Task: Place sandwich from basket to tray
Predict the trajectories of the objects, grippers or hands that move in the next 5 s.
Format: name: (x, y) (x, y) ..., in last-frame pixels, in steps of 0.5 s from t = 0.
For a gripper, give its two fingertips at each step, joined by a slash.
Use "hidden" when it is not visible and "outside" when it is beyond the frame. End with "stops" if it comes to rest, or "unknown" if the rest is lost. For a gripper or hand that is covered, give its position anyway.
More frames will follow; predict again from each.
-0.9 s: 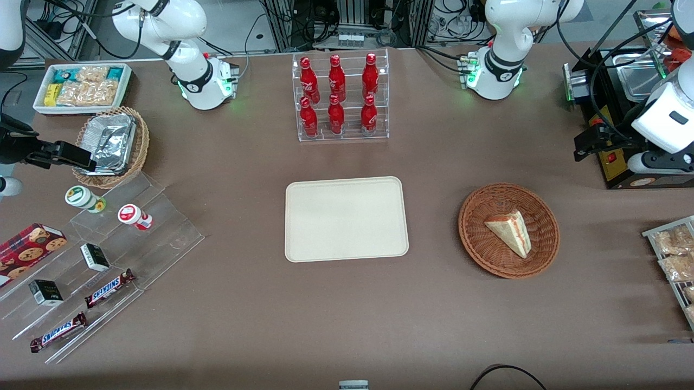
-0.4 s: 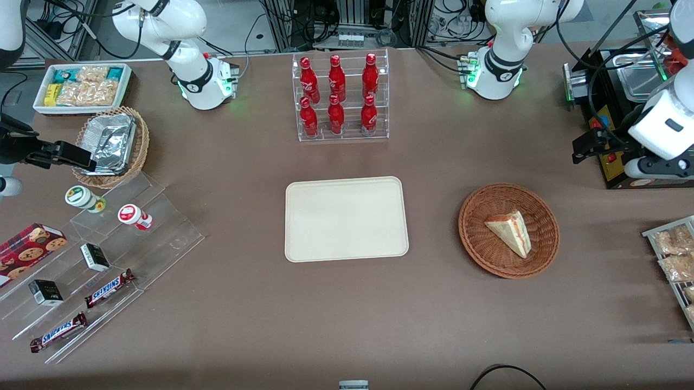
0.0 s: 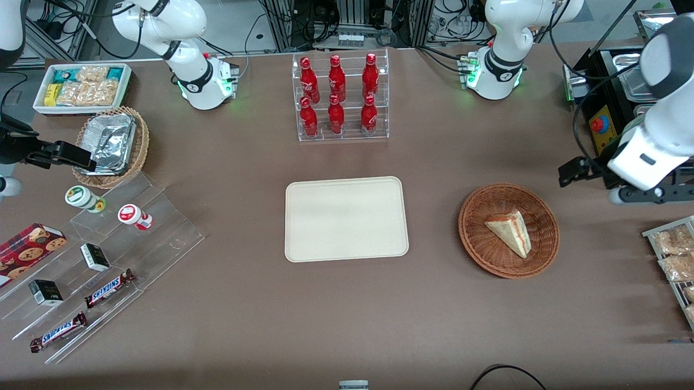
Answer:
triangular sandwich: (512, 232) (512, 232) (512, 232) (512, 232) (512, 232) (512, 233) (513, 236) (514, 234) (454, 231) (393, 224) (358, 218)
gripper: (562, 184)/(603, 182) (540, 211)/(571, 197) (519, 221)/(542, 203) (508, 222)/(530, 204) (503, 228)/(524, 210) (504, 229)/(519, 216) (510, 230)/(516, 225) (512, 221)/(517, 219) (451, 213)/(457, 212) (390, 208)/(395, 208) (352, 200)/(357, 200)

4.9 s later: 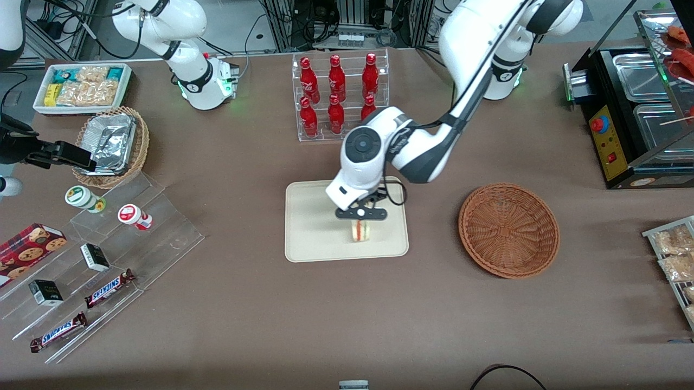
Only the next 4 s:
triangular sandwich: (360, 219) (352, 216) (346, 213) stops
gripper: (359, 204)/(364, 204) (349, 200)/(353, 200) (344, 199)/(349, 199) (339, 201)/(352, 201) (341, 202)/(374, 198) (396, 186)/(434, 177) (488, 165)/(532, 159) (554, 150)/(599, 150) (566, 154)/(612, 156)

